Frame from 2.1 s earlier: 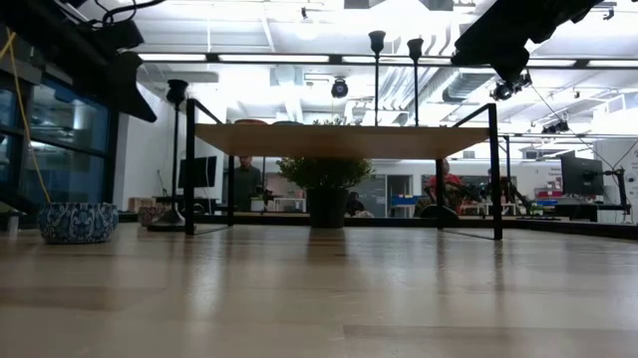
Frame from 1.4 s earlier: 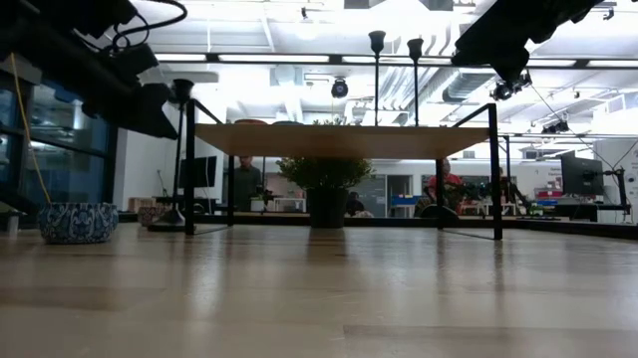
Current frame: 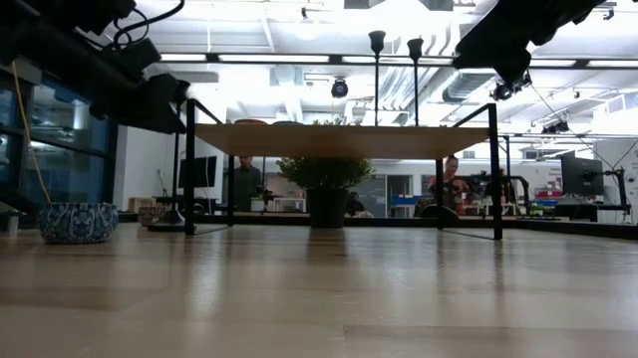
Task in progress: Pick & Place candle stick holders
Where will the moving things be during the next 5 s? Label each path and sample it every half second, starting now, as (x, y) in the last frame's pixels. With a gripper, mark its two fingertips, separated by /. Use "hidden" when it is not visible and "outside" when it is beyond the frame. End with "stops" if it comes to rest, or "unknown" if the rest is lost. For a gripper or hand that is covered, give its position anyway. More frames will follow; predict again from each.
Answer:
black candlestick holder: (176, 155) (176, 155) (174, 151) (172, 135) (170, 74) (188, 26) (258, 16) (315, 16) (331, 19) stops
robot's left gripper: (176, 126)/(189, 125) (183, 127)/(196, 125) (189, 126)/(190, 126) (193, 106)/(194, 106) (182, 43)/(183, 43) outside outside outside outside outside outside
robot's right gripper: (456, 53)/(453, 66) (456, 56)/(453, 68) (457, 55)/(454, 68) (457, 55)/(454, 68) (457, 54)/(455, 68) (457, 53)/(454, 66) outside/(427, 13) outside/(385, 7) outside outside outside

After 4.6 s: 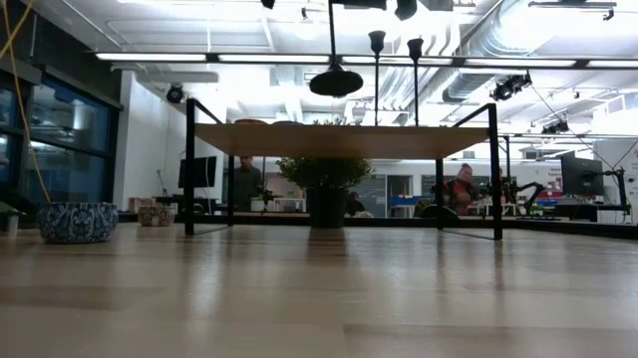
black candlestick holder: (332, 22) (331, 23) (329, 23) (328, 24) (400, 28) (425, 36) (434, 45) (437, 58) (432, 62) stops
robot's right gripper: outside outside outside outside (387, 12)/(387, 12) (426, 11)/(426, 11) (432, 32)/(432, 32) (431, 53)/(431, 53) (426, 58)/(426, 58) (422, 61)/(422, 61) (424, 66)/(424, 66)

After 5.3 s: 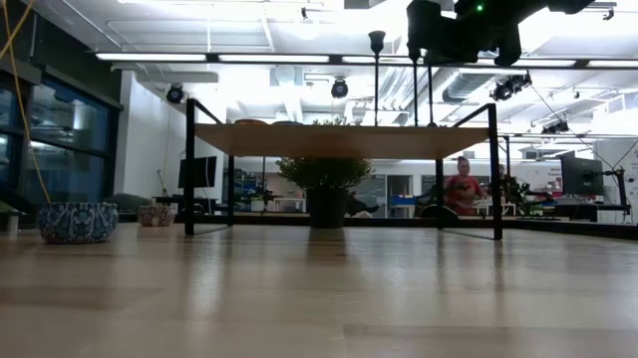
robot's left gripper: outside outside outside outside outside (141, 8)/(143, 1) outside outside outside outside outside
robot's right gripper: (424, 66)/(424, 66) (419, 68)/(424, 69) (422, 56)/(433, 59) (435, 36)/(446, 40) (443, 14)/(451, 20) (442, 3)/(447, 12) (442, 1)/(446, 11) outside/(444, 8) stops

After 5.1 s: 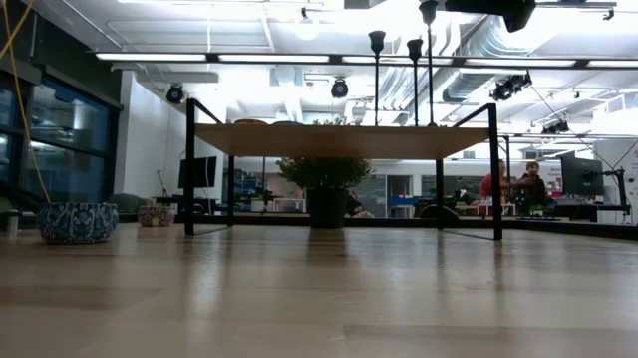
short black candlestick holder: hidden hidden hidden (52, 30) (112, 33) (214, 39) (283, 40) (299, 37) (297, 37) (298, 35) (310, 29)
robot's right gripper: outside/(444, 6) outside/(444, 5) outside/(444, 1) outside outside outside outside outside outside outside outside

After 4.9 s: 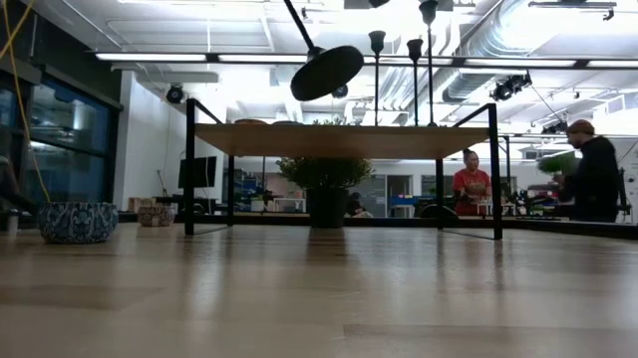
short black candlestick holder: (305, 31) (329, 22) (365, 14) (371, 27) (368, 45) (366, 64) (368, 68) (371, 72) stops
robot's right gripper: outside outside outside (348, 2)/(348, 2) (354, 42)/(354, 42) (360, 60)/(360, 60) (363, 62)/(363, 62) (366, 67)/(366, 67) (365, 68)/(367, 68) (361, 69)/(372, 67) (358, 65)/(371, 63)

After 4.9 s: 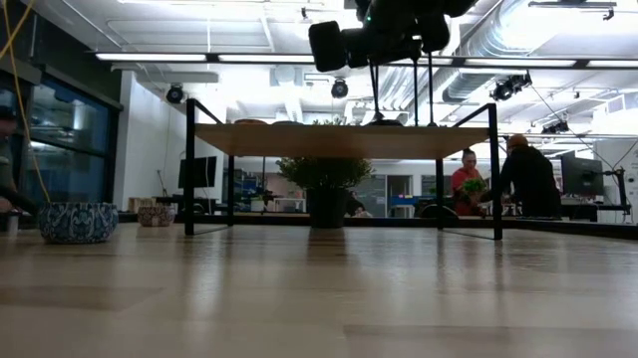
robot's right gripper: (358, 66)/(371, 63) (358, 65)/(370, 62) (357, 63)/(369, 60) (358, 68)/(371, 65) (353, 78)/(366, 76) (354, 85)/(373, 83) (353, 78)/(378, 75) (364, 96)/(388, 95) (369, 83)/(388, 94) (484, 77)/(486, 90) (506, 39)/(504, 48)

